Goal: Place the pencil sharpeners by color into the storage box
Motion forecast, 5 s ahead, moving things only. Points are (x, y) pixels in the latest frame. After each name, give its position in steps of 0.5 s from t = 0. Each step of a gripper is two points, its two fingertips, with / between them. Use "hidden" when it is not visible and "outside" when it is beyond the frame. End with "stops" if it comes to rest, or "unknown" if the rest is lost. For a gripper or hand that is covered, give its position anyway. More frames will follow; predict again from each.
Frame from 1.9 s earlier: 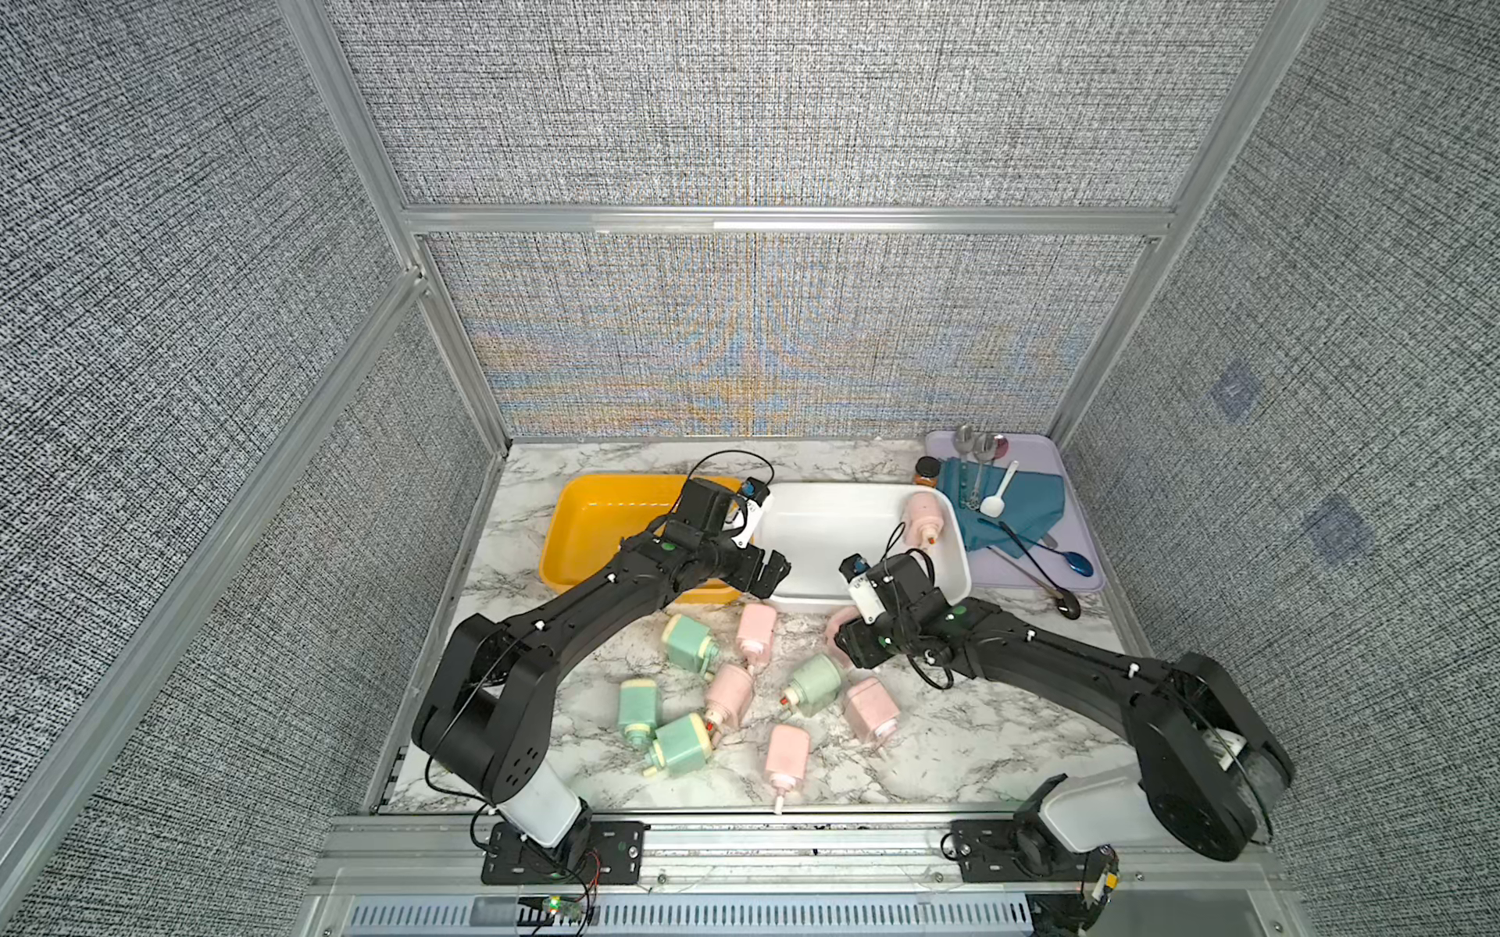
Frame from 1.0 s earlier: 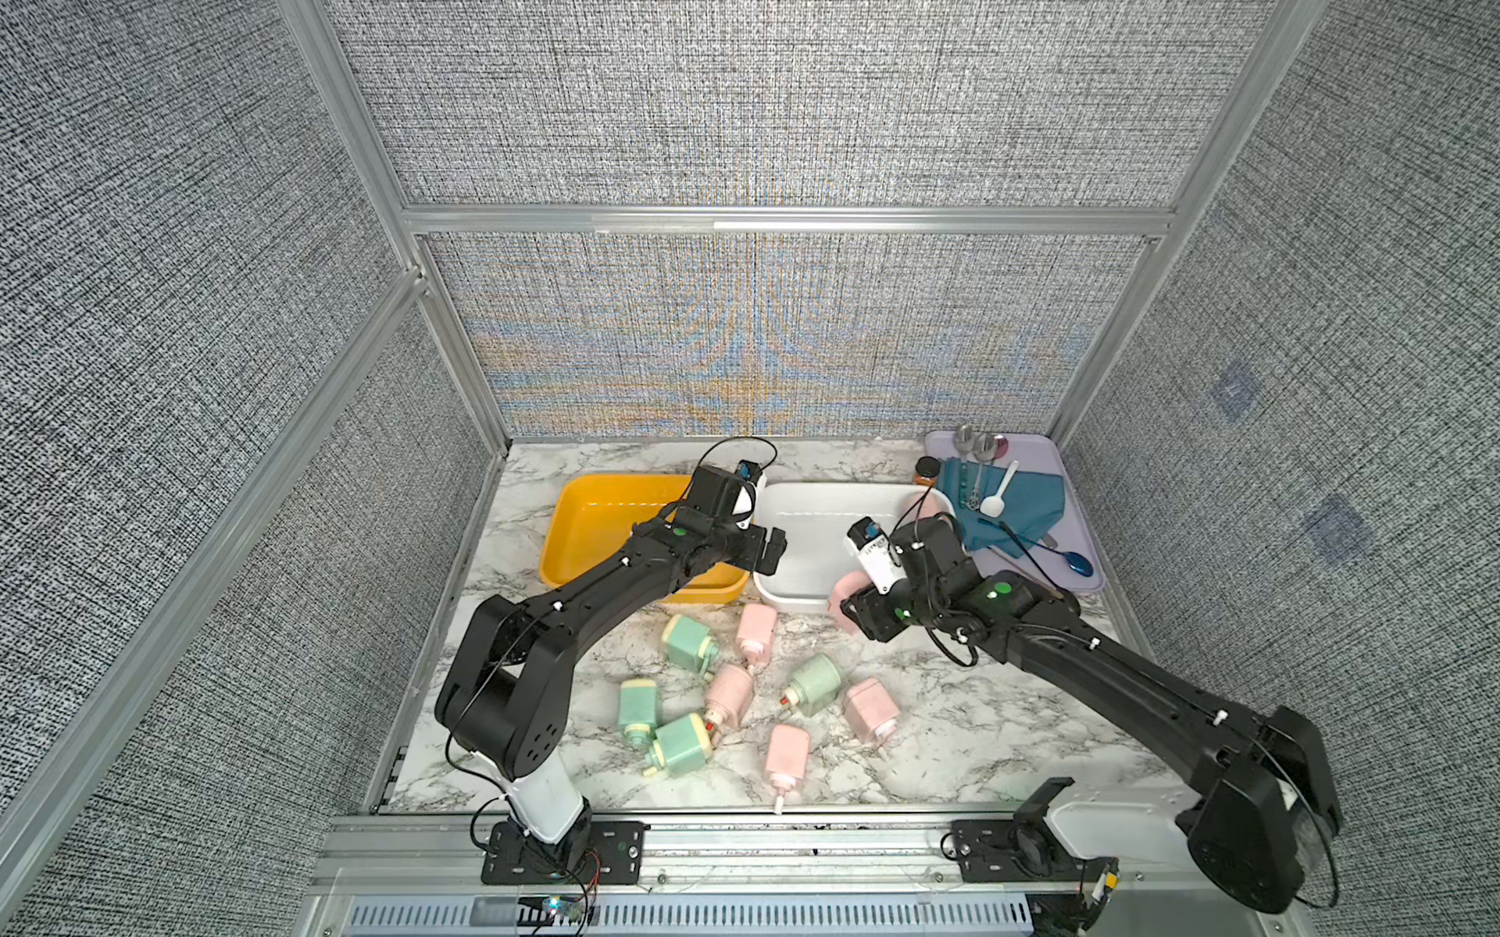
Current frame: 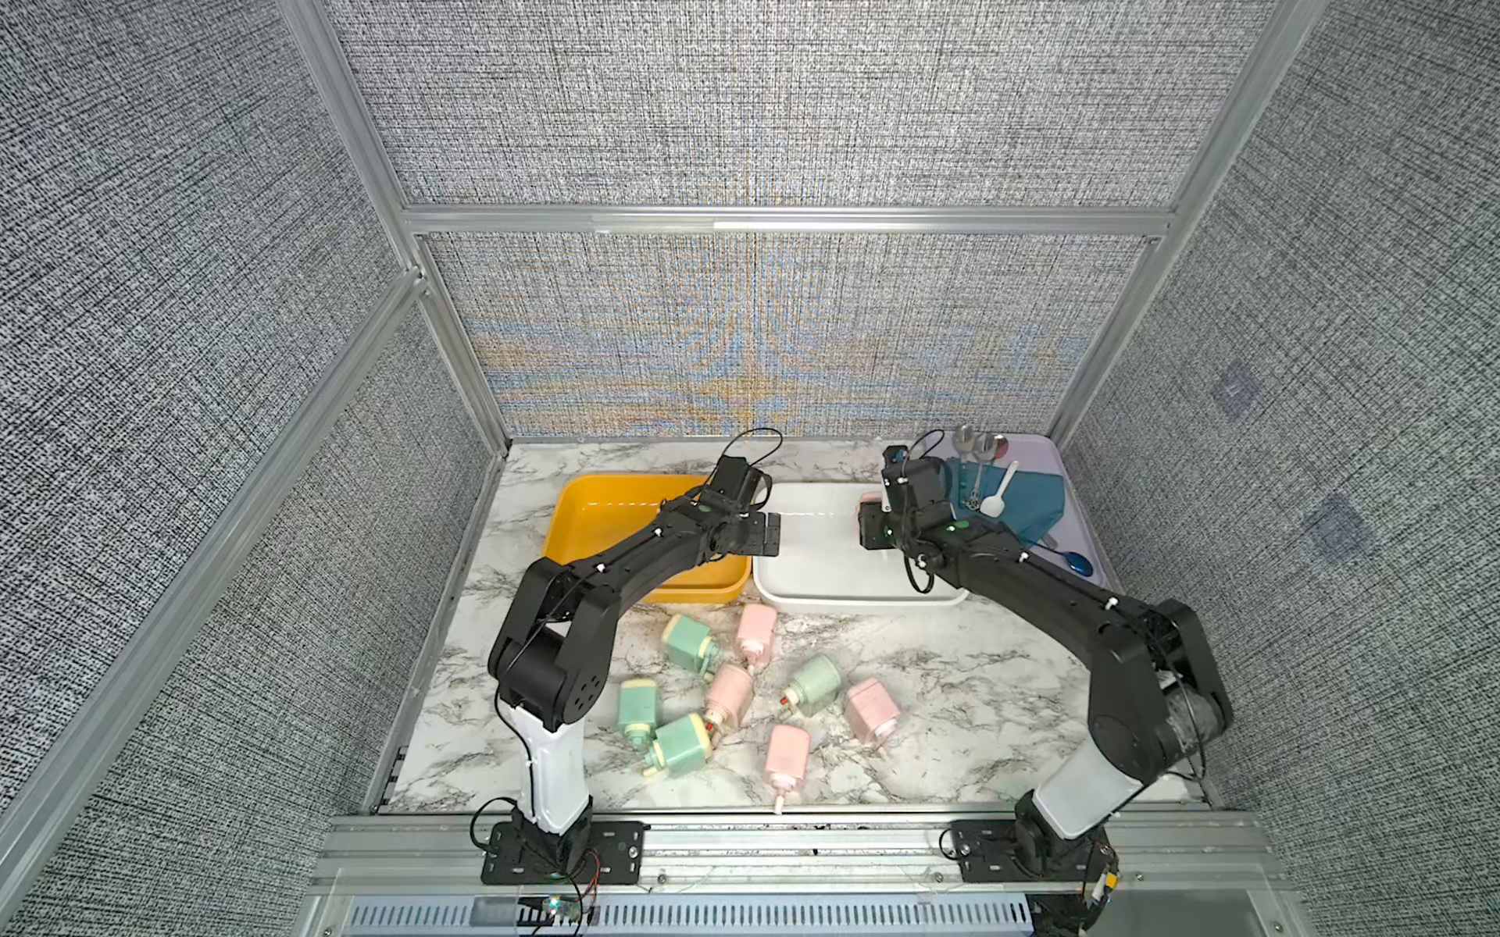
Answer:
robot's right gripper: (862, 517)/(894, 515) (861, 509)/(892, 507) (865, 511)/(895, 509) (864, 514)/(894, 511) (870, 515)/(902, 512) (872, 516)/(909, 513) (872, 517)/(925, 508) (879, 520)/(930, 506) (875, 518)/(926, 503) (873, 513)/(926, 499) (856, 493)/(916, 488)

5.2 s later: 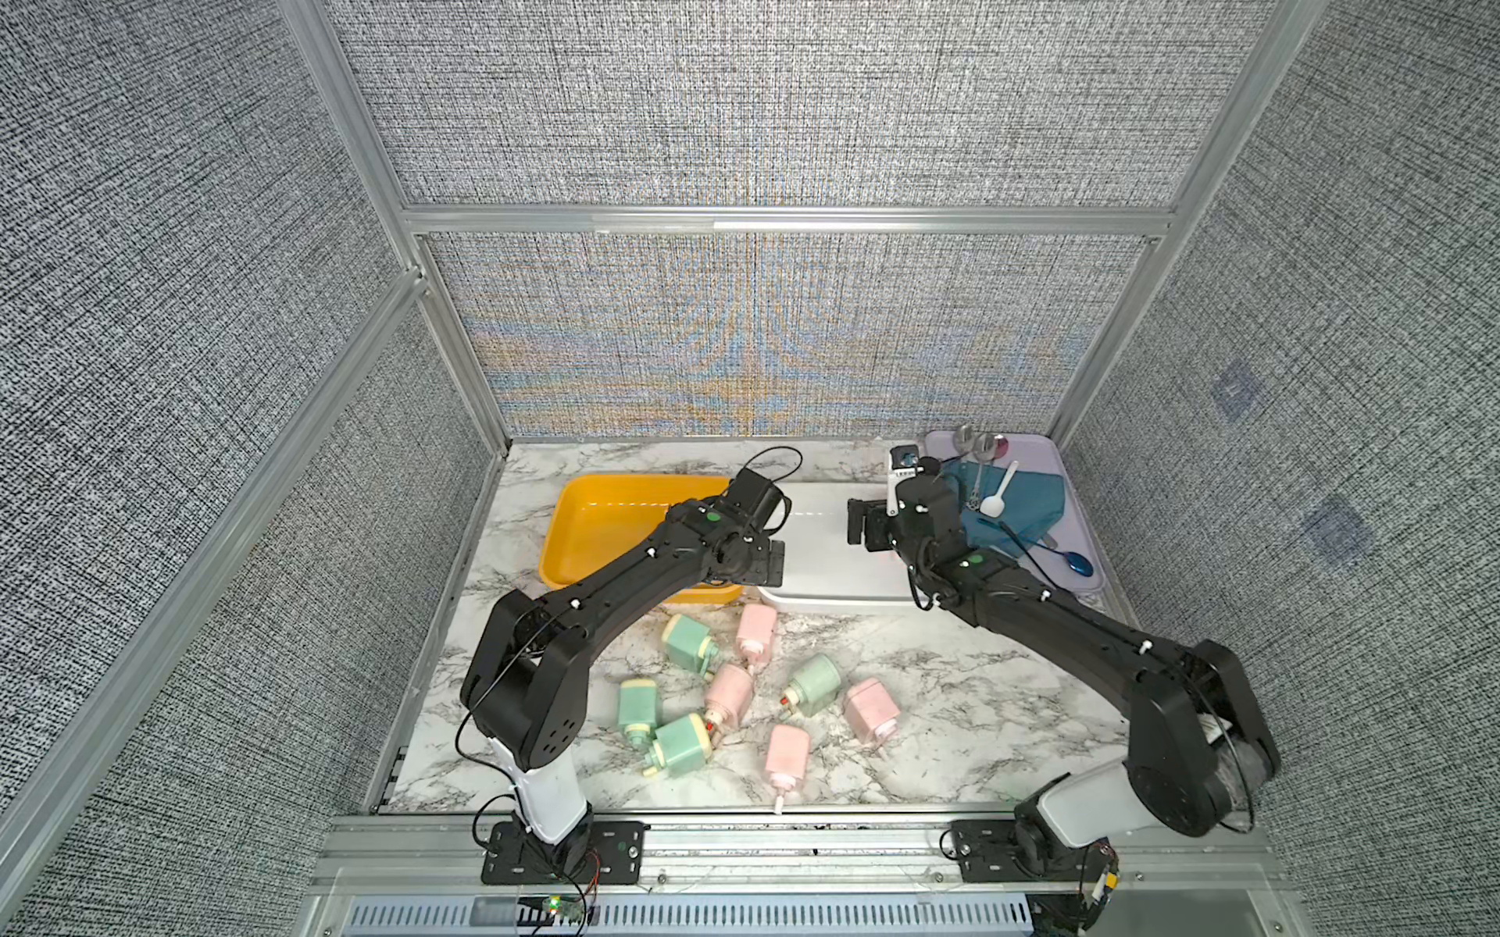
pink pencil sharpener: (757, 632) (757, 632) (756, 635) (754, 640) (751, 624) (774, 571) (824, 534) (848, 525) (855, 522) stops
robot's left gripper: (711, 561)/(769, 565) (722, 608)/(780, 625) (736, 621)/(774, 633) (742, 622)/(771, 631) (735, 609)/(768, 618) (749, 545)/(785, 552) (800, 519)/(835, 520) (822, 518)/(854, 516) (832, 521)/(862, 516) stops
robot's right gripper: (851, 502)/(910, 497) (843, 525)/(898, 515) (853, 531)/(909, 522) (859, 526)/(916, 520) (864, 525)/(921, 522) (904, 525)/(960, 533) (933, 536)/(985, 548) (931, 554)/(981, 567) stops

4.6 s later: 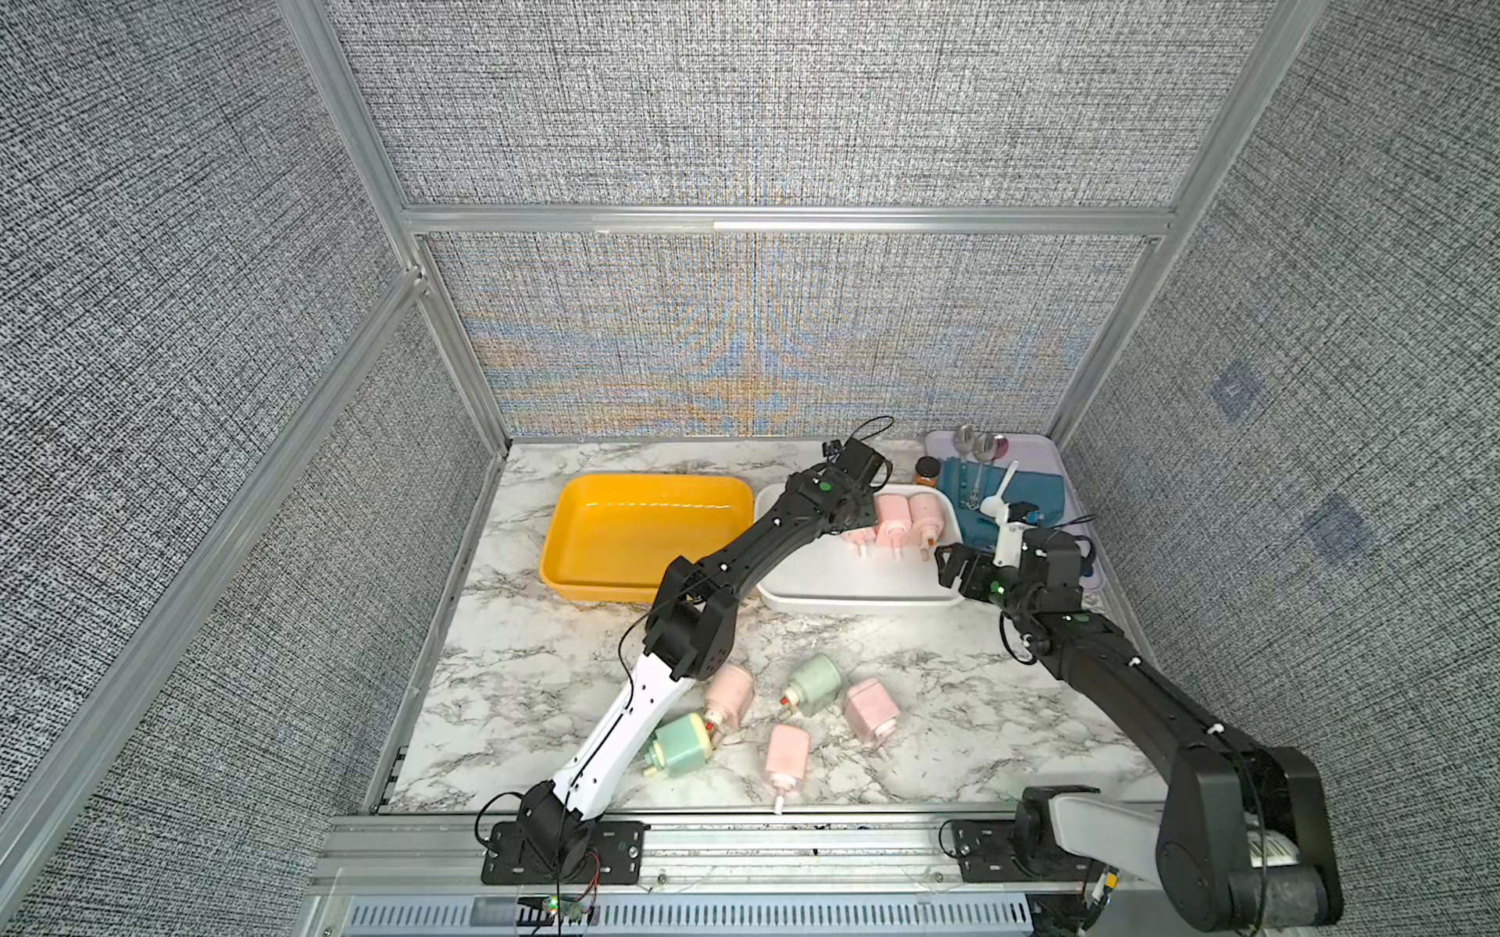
robot's left gripper: (839, 516)/(868, 510) (838, 521)/(876, 514) (824, 517)/(875, 506) (841, 523)/(889, 509) (846, 529)/(892, 512) (847, 528)/(893, 512) (834, 518)/(885, 510) (764, 533)/(822, 540) (709, 594)/(770, 619) (707, 674)/(761, 711) (714, 688)/(763, 722)
robot's right gripper: (937, 550)/(987, 563) (937, 553)/(988, 565) (937, 554)/(988, 566) (937, 554)/(988, 566) (937, 555)/(988, 568) (936, 555)/(988, 568) (933, 553)/(983, 564) (882, 549)/(931, 540) (840, 557)/(884, 529) stops

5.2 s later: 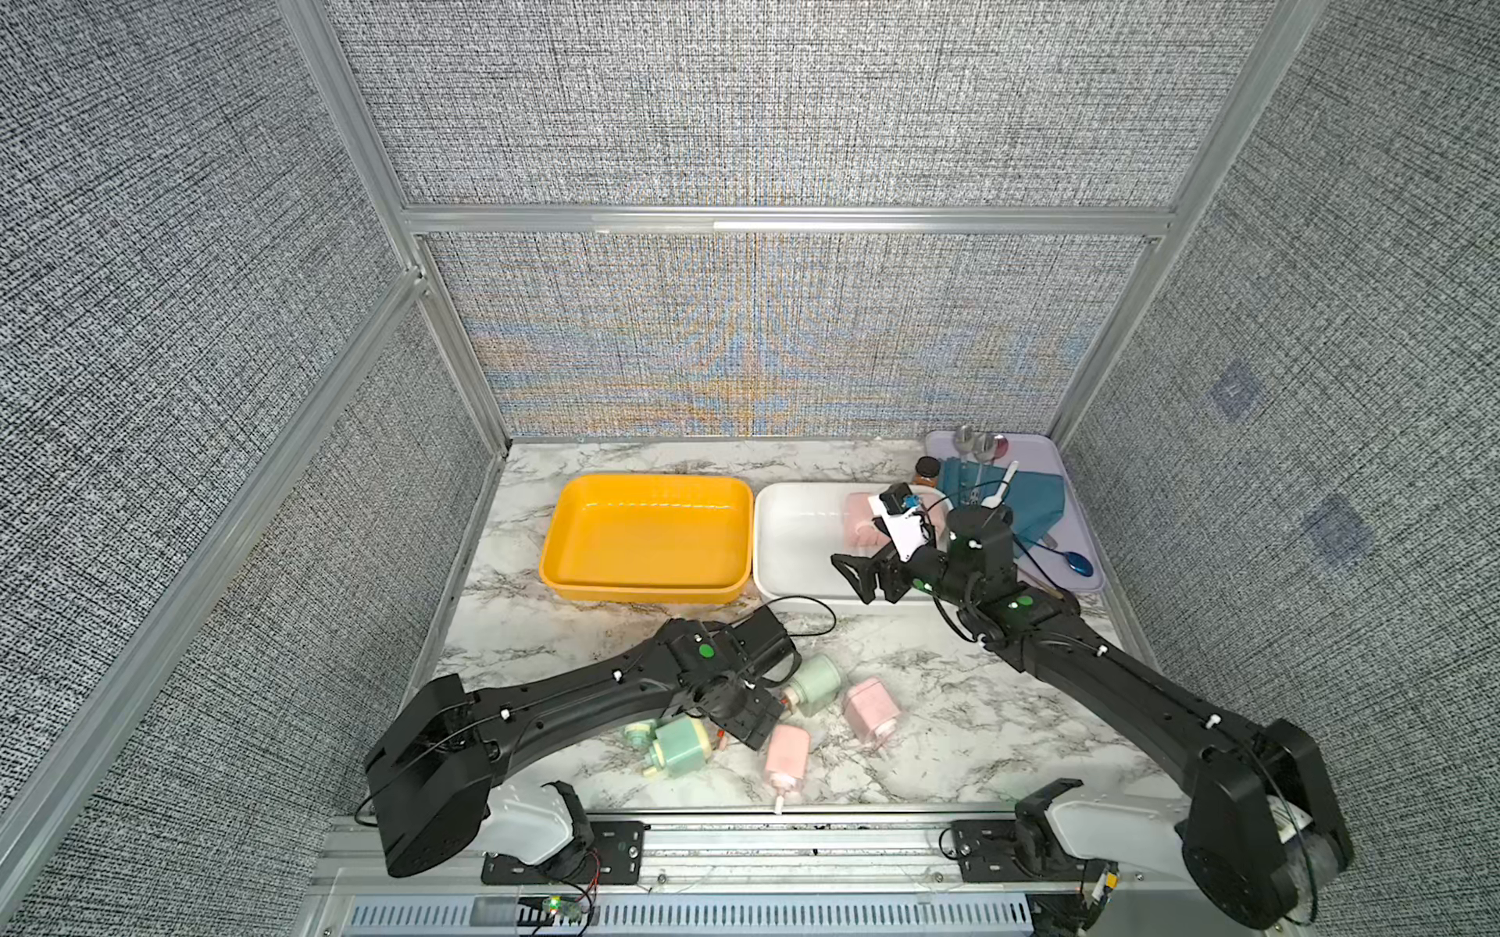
pink pencil sharpener: (734, 707) (734, 705) (734, 702) (737, 691) (755, 647) (772, 602) (793, 566) (814, 533) (823, 522) stops
robot's left gripper: (716, 693)/(764, 726) (707, 688)/(750, 715) (714, 689)/(748, 710) (724, 674)/(758, 694) (724, 644)/(760, 662) (750, 577)/(788, 590) (785, 530)/(823, 537) (795, 517)/(830, 520) (797, 519)/(830, 518) (805, 526)/(837, 522) (810, 524)/(842, 521)
robot's right gripper: (832, 558)/(873, 524) (831, 556)/(873, 523) (831, 555)/(874, 522) (831, 552)/(874, 519) (839, 547)/(886, 520) (853, 539)/(904, 524) (880, 520)/(930, 527) (888, 525)/(935, 535) (893, 536)/(942, 547) (879, 542)/(928, 548) (875, 546)/(925, 552)

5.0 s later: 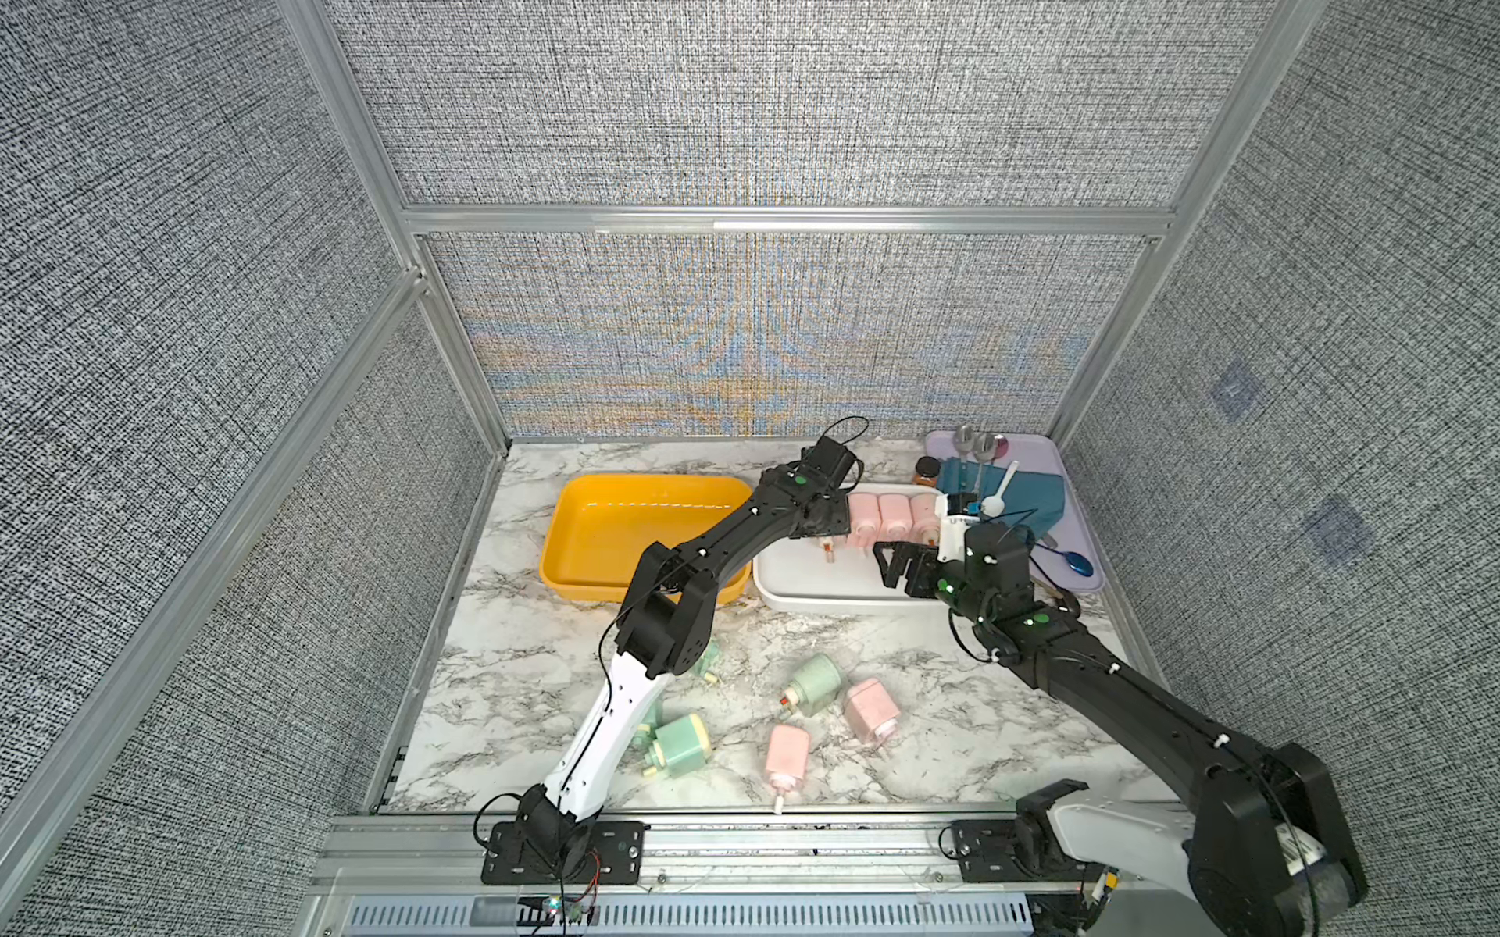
robot's left gripper: (810, 523)/(842, 520) (811, 525)/(843, 522) (814, 525)/(849, 520) (811, 526)/(853, 519) (815, 521)/(865, 511) (819, 525)/(867, 513) (820, 524)/(868, 513) (798, 518)/(849, 511) (777, 520)/(828, 511) (786, 518)/(837, 511) (753, 505)/(810, 501)
robot's right gripper: (875, 546)/(925, 551) (875, 548)/(925, 553) (875, 548)/(925, 553) (875, 545)/(924, 550) (874, 544)/(924, 549) (874, 545)/(924, 550) (874, 547)/(924, 552) (873, 548)/(922, 553) (867, 545)/(916, 548) (868, 543)/(919, 546) (826, 541)/(874, 539)

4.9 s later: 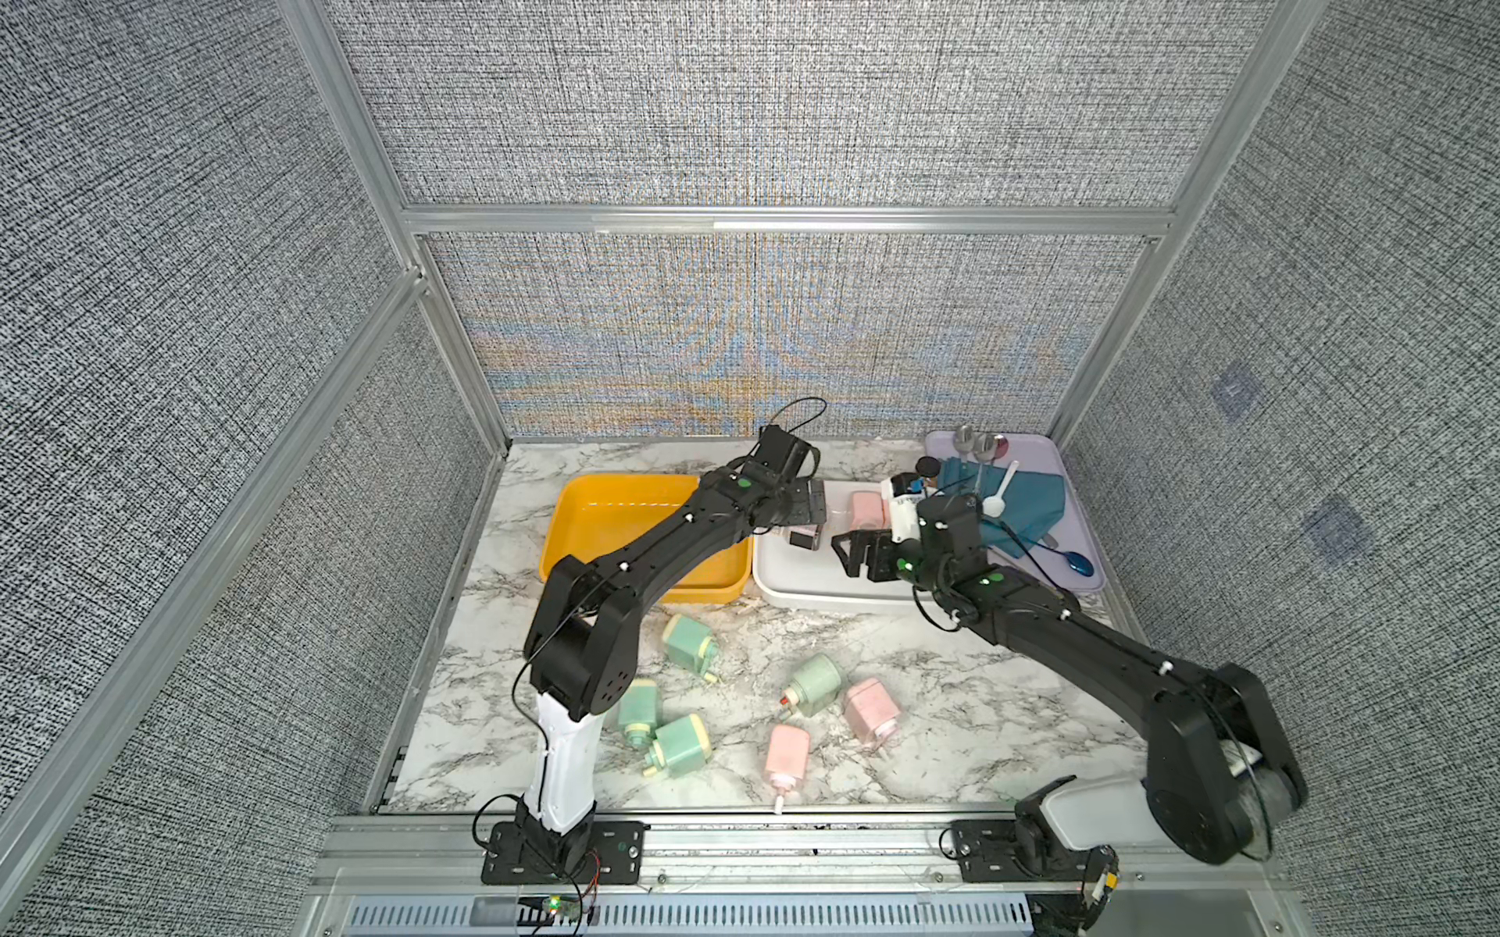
robot's left gripper: (765, 508)/(820, 503) (677, 535)/(736, 527) (650, 545)/(708, 535) (666, 535)/(725, 525) (728, 525)/(782, 517) (788, 533)/(832, 527) (814, 534)/(837, 533) (793, 515)/(824, 512) (800, 495)/(834, 495) (798, 497)/(831, 497) (807, 505)/(838, 504)
robot's right gripper: (838, 541)/(885, 538) (785, 519)/(832, 525) (786, 522)/(828, 527) (800, 527)/(832, 524) (809, 544)/(838, 526) (812, 559)/(839, 533) (819, 561)/(846, 535) (838, 561)/(890, 525) (914, 535)/(971, 539) (942, 539)/(989, 555) (927, 541)/(969, 556)

